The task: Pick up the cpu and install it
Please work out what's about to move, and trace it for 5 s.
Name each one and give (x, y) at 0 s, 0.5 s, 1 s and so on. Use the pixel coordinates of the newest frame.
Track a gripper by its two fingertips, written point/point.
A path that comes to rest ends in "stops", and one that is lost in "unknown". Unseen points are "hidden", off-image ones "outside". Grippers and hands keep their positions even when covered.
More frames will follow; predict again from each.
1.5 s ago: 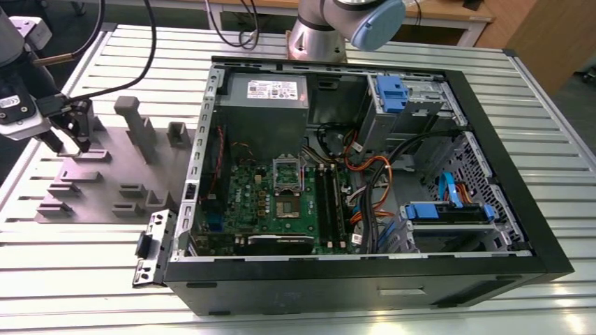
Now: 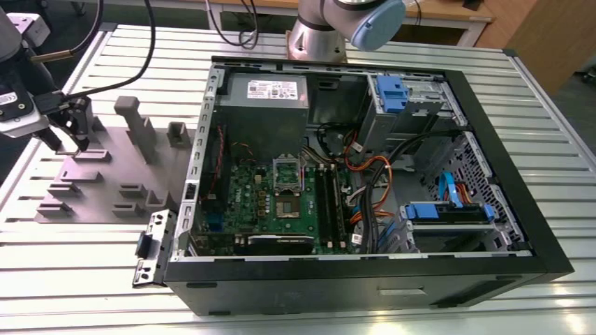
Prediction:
square silver CPU chip: (69, 146) (69, 146) (68, 145) (68, 145) (67, 144) (65, 141) (64, 140) (62, 138) stops
gripper: (89, 152)/(65, 152) (89, 152)/(65, 152) (88, 151)/(64, 151) (88, 151)/(64, 151) (88, 150)/(63, 150) (85, 147)/(61, 148) (84, 146)/(60, 146) (82, 143)/(57, 144) stops

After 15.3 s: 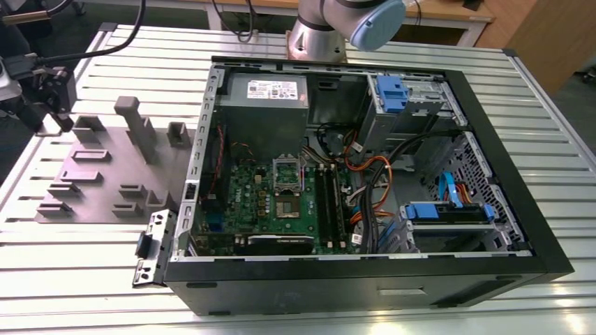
square silver CPU chip: (51, 127) (50, 125) (49, 124) (48, 124) (48, 123) (47, 122) (46, 121) (45, 120) (45, 119) (42, 116) (40, 113)
gripper: (72, 134)/(46, 135) (72, 133)/(45, 134) (71, 133)/(45, 133) (71, 132)/(44, 132) (70, 131)/(43, 132) (69, 130)/(42, 130) (68, 129)/(41, 129) (67, 128)/(40, 128) (67, 127)/(39, 127) (66, 126)/(38, 126) (64, 123)/(36, 124)

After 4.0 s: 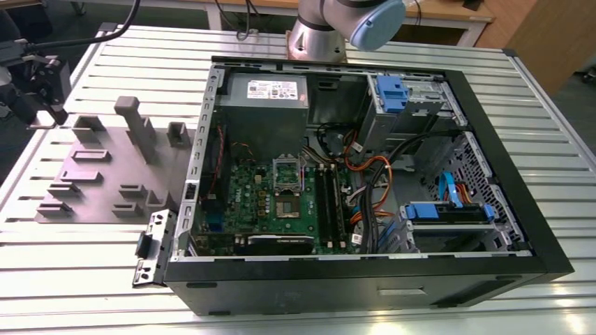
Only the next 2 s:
square silver CPU chip: (45, 119) (42, 116) (40, 113) (37, 110) (35, 107)
gripper: (67, 127)/(39, 127) (66, 126)/(38, 126) (64, 123)/(36, 124) (60, 119)/(32, 120) (57, 116)/(29, 116)

